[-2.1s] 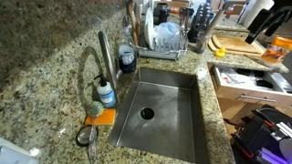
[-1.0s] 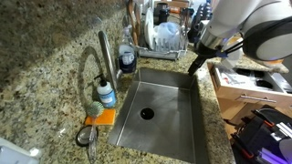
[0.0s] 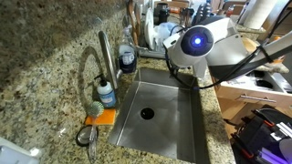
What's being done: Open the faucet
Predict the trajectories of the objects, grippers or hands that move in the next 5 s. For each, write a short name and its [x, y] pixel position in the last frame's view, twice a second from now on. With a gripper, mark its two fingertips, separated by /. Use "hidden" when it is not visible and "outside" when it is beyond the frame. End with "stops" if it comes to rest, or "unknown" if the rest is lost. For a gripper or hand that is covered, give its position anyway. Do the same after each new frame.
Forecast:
gripper: [174, 56]/[171, 72] [168, 56]/[165, 72] [148, 72]/[150, 90] [163, 73]/[169, 88] [170, 54]/[178, 68] [163, 58]/[171, 72] [148, 67]/[160, 77] [152, 49]/[163, 60] [139, 49]/[150, 60] [122, 41]/[133, 55] [127, 55]/[136, 69]

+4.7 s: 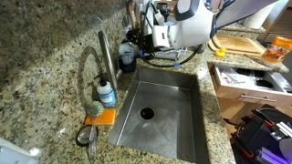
gripper: [123, 43]/[134, 57] [126, 55]/[136, 69] [121, 55]/[131, 69] [118, 57]/[128, 70] [112, 49]/[120, 65] [111, 49]/[120, 65] [111, 53]/[119, 68] [111, 54]/[119, 70] [106, 48]/[115, 63] [109, 49]/[117, 64] [111, 45]/[119, 59]

